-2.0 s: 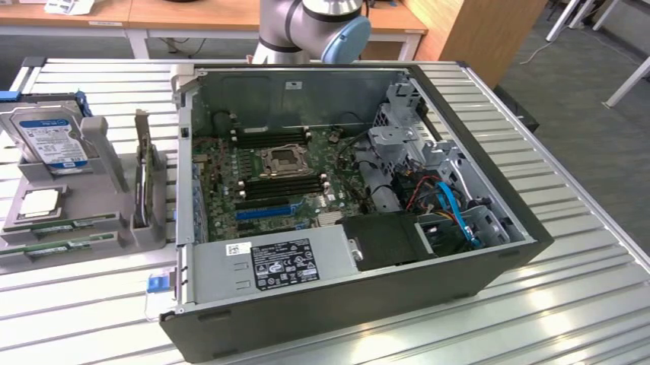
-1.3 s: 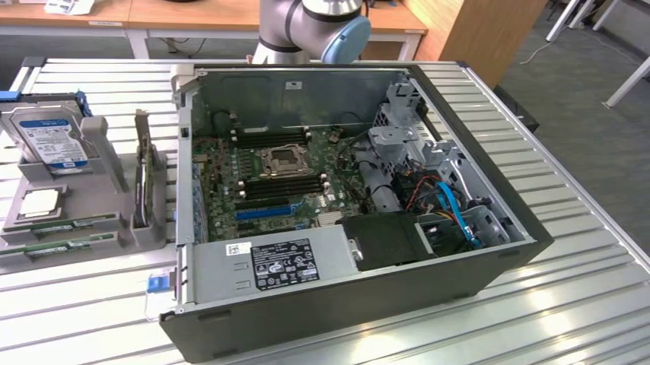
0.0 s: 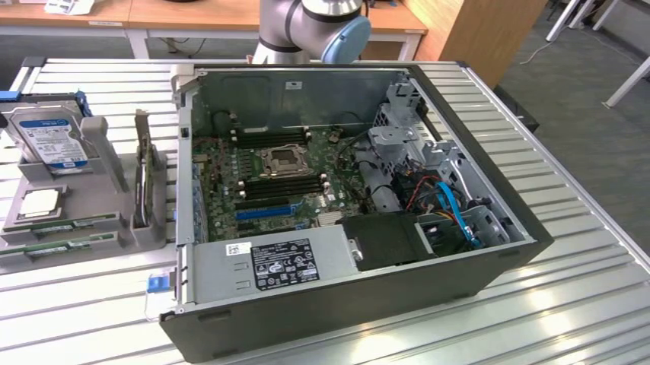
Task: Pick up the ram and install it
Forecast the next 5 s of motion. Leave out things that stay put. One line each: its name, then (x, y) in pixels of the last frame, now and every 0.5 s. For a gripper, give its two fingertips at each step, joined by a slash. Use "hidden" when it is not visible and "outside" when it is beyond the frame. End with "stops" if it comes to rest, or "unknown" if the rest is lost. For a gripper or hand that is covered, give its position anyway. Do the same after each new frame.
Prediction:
black robot gripper: (1, 144)/(8, 126) (2, 145)/(10, 128) (4, 147)/(12, 130) (6, 149)/(14, 133) (8, 151)/(16, 136) (9, 154)/(18, 138) (11, 156)/(20, 141) (14, 160)/(23, 144) (16, 163)/(25, 147) (18, 166)/(28, 151) (21, 169)/(30, 154)

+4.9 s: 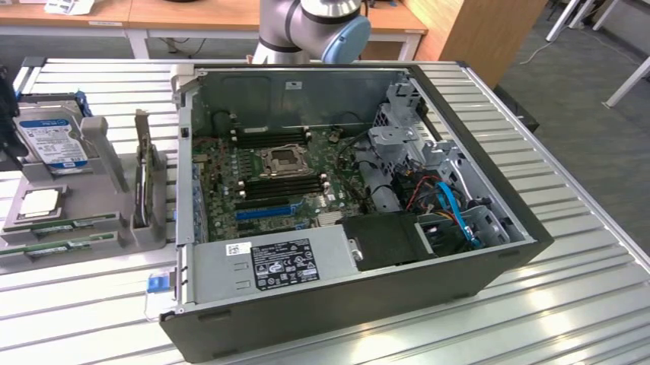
black robot gripper: (20, 168)/(29, 153) (23, 173)/(33, 157) (27, 177)/(36, 162) (29, 181)/(39, 166) (32, 185)/(41, 169) (35, 188)/(43, 173) (38, 192)/(46, 177) (40, 195)/(48, 180) (41, 197)/(49, 182) (43, 199)/(51, 184) (45, 201)/(52, 186)

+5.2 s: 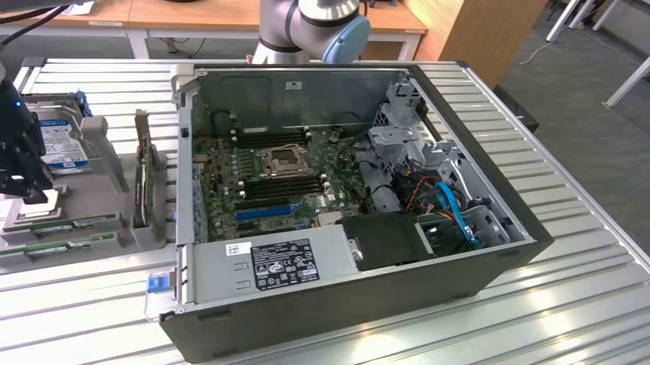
black robot gripper: (46, 202)/(53, 187) (46, 202)/(53, 187) (46, 202)/(53, 187) (45, 204)/(52, 188) (45, 205)/(52, 190) (45, 207)/(51, 191) (45, 209)/(51, 192) (45, 209)/(51, 193) (44, 213)/(50, 197) stops

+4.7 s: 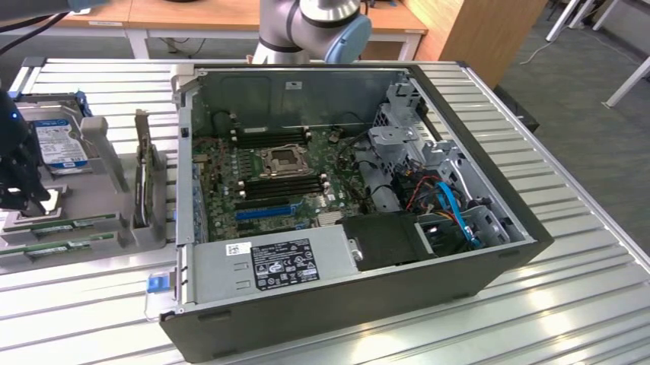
black robot gripper: (44, 214)/(50, 198) (43, 217)/(49, 201) (43, 220)/(49, 204) (43, 222)/(48, 206) (42, 224)/(48, 208) (42, 225)/(47, 209) (42, 227)/(47, 211) (42, 229)/(47, 212) stops

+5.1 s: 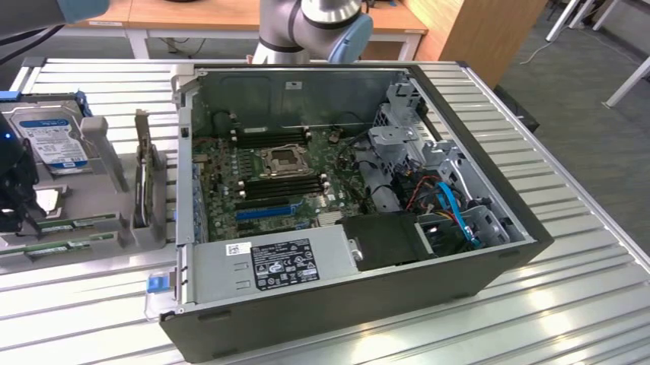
black robot gripper: (41, 233)/(46, 216) (41, 234)/(46, 218) (41, 234)/(46, 218) (41, 235)/(46, 219) (42, 236)/(47, 220) (43, 238)/(48, 222) (45, 240)/(50, 224) (46, 242)/(51, 226) (47, 244)/(52, 227) stops

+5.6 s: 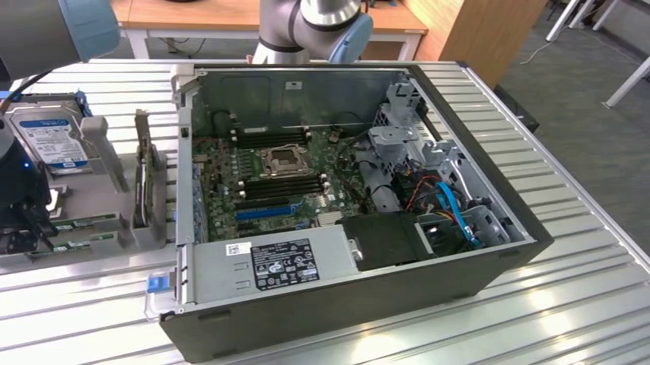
black robot gripper: (52, 249)/(57, 233) (52, 249)/(57, 233) (52, 249)/(57, 233) (53, 249)/(58, 233) (58, 249)/(62, 233) (62, 249)/(67, 233) (67, 248)/(71, 232) (70, 248)/(74, 232) (72, 248)/(76, 232) (75, 248)/(79, 231) (78, 247)/(82, 231)

